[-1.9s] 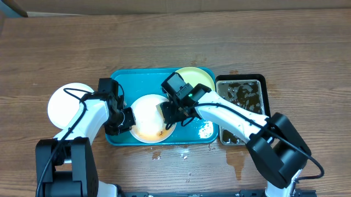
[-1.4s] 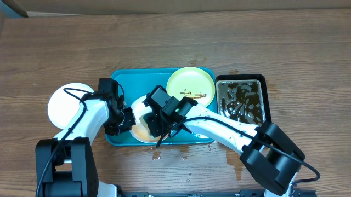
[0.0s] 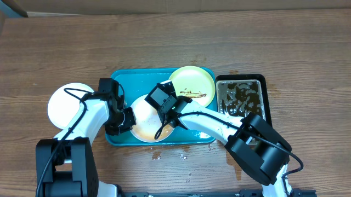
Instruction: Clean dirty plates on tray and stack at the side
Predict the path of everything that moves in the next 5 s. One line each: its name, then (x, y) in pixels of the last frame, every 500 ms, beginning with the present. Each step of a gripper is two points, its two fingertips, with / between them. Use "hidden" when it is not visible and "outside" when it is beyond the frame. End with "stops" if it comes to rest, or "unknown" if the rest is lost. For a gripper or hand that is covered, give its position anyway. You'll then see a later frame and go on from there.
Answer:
white plate with brown sauce: (152, 118) (153, 118) (150, 118) (131, 100) (131, 93) (134, 88) (133, 89) (112, 97) (83, 99) (74, 101) (72, 104)
green and yellow sponge: hidden hidden hidden (241, 102) (243, 107) (240, 111) stops
robot's left gripper: (130, 129)/(130, 129) (131, 130)/(131, 130) (126, 125)/(126, 125) (103, 106)/(103, 106) (106, 99)/(106, 99) (119, 90)/(119, 90) (116, 90)/(117, 90) (88, 104)/(88, 104) (58, 115)/(59, 115) (54, 119)/(60, 111) (106, 90)/(115, 85)
robot's right gripper: (173, 109)/(173, 109) (176, 107)/(176, 107) (199, 114)/(199, 114) (238, 103)/(239, 103) (244, 111)/(244, 111) (241, 114)/(241, 114) stops

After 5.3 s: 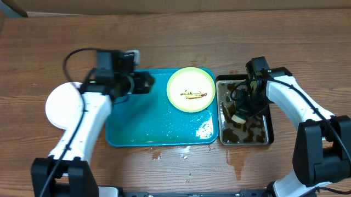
yellow plate: (191, 90) (191, 90) (188, 98) (184, 104) (184, 104) (185, 105) stops
green and yellow sponge: (240, 112) (240, 112) (240, 112) (238, 112) (233, 116) (235, 117) (236, 116) (232, 113) (227, 110) (214, 107) (179, 108)
black tub of soapy water: (244, 109) (244, 109) (244, 109) (244, 109) (244, 109) (247, 105) (249, 101) (246, 101) stops
robot's left gripper: (142, 80)/(155, 80) (164, 78)/(178, 79) (166, 95)/(168, 95) (159, 107)/(162, 107) (158, 105)/(164, 105) (163, 107)/(163, 107) stops
robot's right gripper: (241, 115)/(242, 115) (242, 116)/(242, 116) (242, 116)/(242, 116) (240, 115)/(240, 115) (236, 121)/(236, 121) (232, 123)/(232, 123) (232, 119)/(232, 119) (231, 122)/(231, 122) (234, 114)/(234, 114) (210, 109)/(210, 109) (178, 113)/(178, 113)

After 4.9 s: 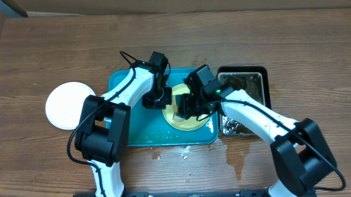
yellow plate: (187, 107) (187, 107) (188, 107) (187, 107) (186, 108) (184, 108) (182, 109) (167, 104) (144, 92) (137, 84) (137, 84)
green and yellow sponge: (179, 108) (175, 108) (174, 109) (186, 110) (198, 110) (204, 98) (219, 91) (243, 96) (245, 99) (238, 103) (237, 105)
robot's left gripper: (165, 108)/(165, 108) (165, 109)/(165, 109) (165, 109)/(165, 109) (165, 111)/(165, 111) (162, 112)/(162, 112) (162, 112)/(162, 112) (160, 112)/(160, 112) (143, 103)/(143, 103) (115, 94)/(115, 94) (123, 81)/(123, 82) (126, 79)/(126, 79)
robot's right gripper: (180, 113)/(180, 113) (176, 113)/(176, 113) (174, 114)/(174, 114) (183, 119)/(183, 119) (200, 116)/(200, 116) (208, 105)/(208, 105) (215, 94)/(215, 94) (256, 98)/(256, 98) (246, 102)/(246, 102) (240, 108)/(240, 109) (239, 109)/(239, 109)

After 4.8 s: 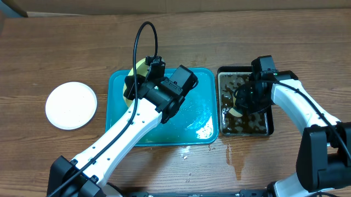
yellow plate: (137, 83) (137, 84) (106, 95) (75, 106) (70, 106) stops
green and yellow sponge: (237, 105) (237, 105) (237, 105) (237, 105) (236, 100) (241, 112) (241, 113) (239, 112) (237, 110) (237, 107) (237, 105)
robot's left gripper: (126, 80)/(126, 80) (121, 82)/(121, 82) (74, 101)/(74, 101) (48, 120)/(52, 114) (79, 104)/(87, 95) (112, 100)/(123, 94) (114, 100)/(124, 95) (113, 100)/(123, 95) (112, 100)/(123, 95) (112, 101)/(123, 95) (112, 102)/(126, 96)
robot's right gripper: (239, 108)/(239, 108) (239, 109)/(239, 109) (239, 109)/(239, 109) (239, 109)/(239, 109) (238, 103)/(238, 103) (246, 120)/(246, 120) (235, 123)/(235, 123) (236, 128)/(236, 128) (238, 120)/(238, 120) (237, 106)/(245, 106) (230, 96)/(250, 97)

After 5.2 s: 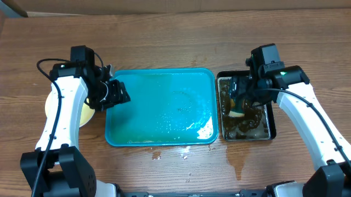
robot's left gripper: (114, 105)/(129, 100) (106, 120)/(132, 113) (98, 123)/(127, 121) (91, 122)/(124, 122) (92, 123)/(124, 122) (92, 123)/(124, 122) (92, 123)/(124, 123) (92, 123)/(124, 123) (92, 123)/(124, 123) (92, 123)/(124, 123) (93, 124)/(126, 126)
robot's right gripper: (230, 95)/(252, 96) (233, 104)/(256, 107) (246, 109)/(276, 111) (258, 119)/(289, 120) (258, 119)/(289, 120) (268, 117)/(299, 119) (266, 107)/(296, 106) (258, 111)/(285, 111) stops

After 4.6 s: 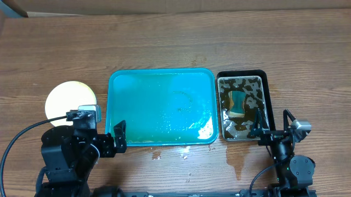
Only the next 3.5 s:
robot's left gripper: (92, 123)/(124, 123) (96, 126)/(128, 129) (107, 116)/(136, 120) (106, 113)/(135, 115) stops

